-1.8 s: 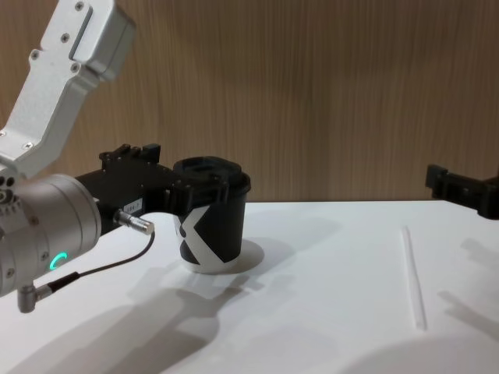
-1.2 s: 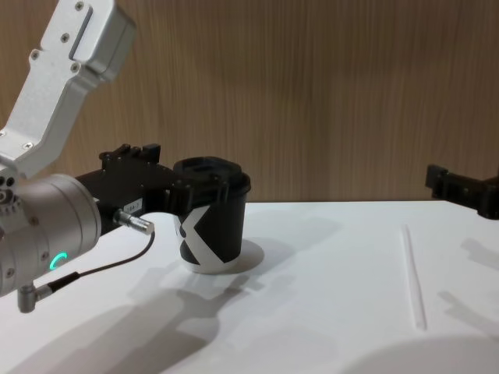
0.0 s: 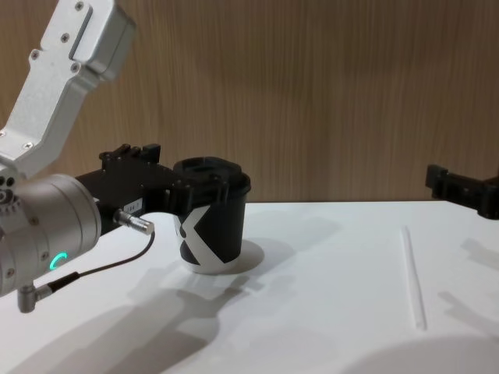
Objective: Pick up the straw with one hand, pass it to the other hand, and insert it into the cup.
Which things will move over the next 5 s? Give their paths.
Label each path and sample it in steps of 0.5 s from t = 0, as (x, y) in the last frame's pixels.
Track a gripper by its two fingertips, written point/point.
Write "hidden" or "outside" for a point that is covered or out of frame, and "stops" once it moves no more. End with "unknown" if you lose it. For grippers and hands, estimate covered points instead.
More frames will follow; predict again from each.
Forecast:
right gripper: (434, 176)/(497, 163) (434, 177)/(497, 164) (423, 201)/(491, 185) (412, 224)/(483, 207) (403, 251)/(473, 231) (398, 271)/(466, 250) (394, 282)/(461, 260) (393, 286)/(459, 264) (393, 289)/(459, 267) (396, 291)/(455, 271) (404, 293)/(449, 277)

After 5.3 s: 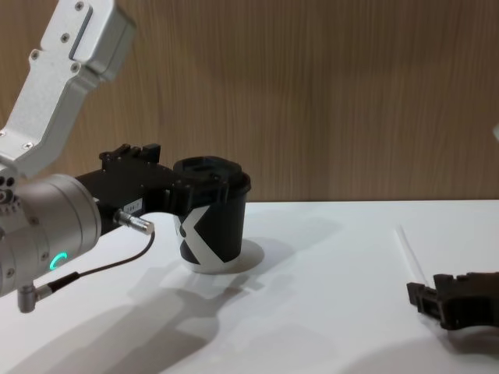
white straw: (419, 277) (385, 269) (395, 258) (382, 149) (376, 72) (367, 19) (361, 4) stops
left gripper: (154, 152)/(221, 189) (154, 152)/(221, 189) (154, 152)/(221, 189) (155, 146)/(224, 179) (164, 108)/(234, 127) (178, 52)/(247, 51) (196, 0)/(264, 0) (224, 0)/(290, 0) (253, 0)/(319, 0) (276, 0)/(341, 0) (295, 0)/(359, 0)
right gripper: (414, 294)/(441, 283) (426, 293)/(435, 289) (428, 272)/(437, 268) (424, 181)/(433, 177) (415, 108)/(423, 104) (401, 54)/(410, 50) (390, 37)/(398, 32) (385, 34)/(393, 29) stops

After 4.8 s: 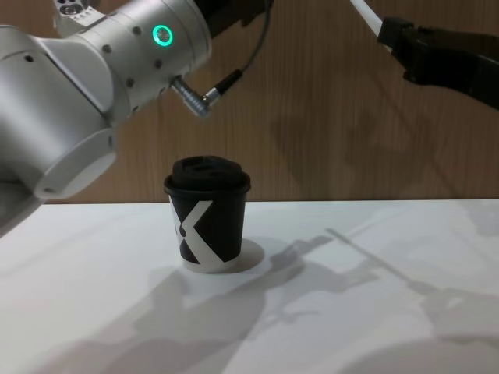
white straw: (359, 2) (359, 2) (359, 3) (360, 4) (364, 8) (366, 21) (316, 24) (273, 22) (241, 32) (221, 49) (214, 62)
left gripper: (288, 0)/(353, 0) (305, 0)/(368, 0) (316, 0)/(356, 0) (324, 0)/(338, 0) (324, 0)/(335, 0) (323, 0)/(334, 0) (284, 0)/(296, 0) outside outside (201, 0)/(214, 0) (196, 0)/(209, 0)
right gripper: (383, 33)/(391, 28) (383, 33)/(391, 28) (383, 33)/(391, 28) (383, 33)/(391, 28) (383, 33)/(391, 28) (368, 30)/(402, 25) (352, 30)/(415, 25) stops

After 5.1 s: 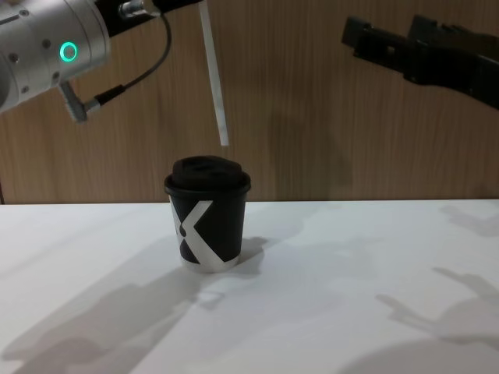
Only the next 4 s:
white straw: (213, 64) (208, 77) (208, 79) (209, 81) (211, 87) (214, 107) (213, 148) stops
left gripper: (195, 0)/(208, 0) (193, 0)/(207, 0) (196, 6)/(210, 5) (199, 13)/(213, 11) (204, 24)/(219, 22) (209, 40)/(229, 38) (197, 43)/(240, 41) (166, 31)/(229, 25) (155, 37)/(219, 27)
right gripper: (349, 31)/(419, 26) (349, 31)/(419, 26) (349, 31)/(419, 26) (349, 31)/(419, 26) (349, 31)/(419, 26) (349, 31)/(419, 26) (346, 32)/(415, 27) (333, 41)/(404, 33) (325, 53)/(398, 44)

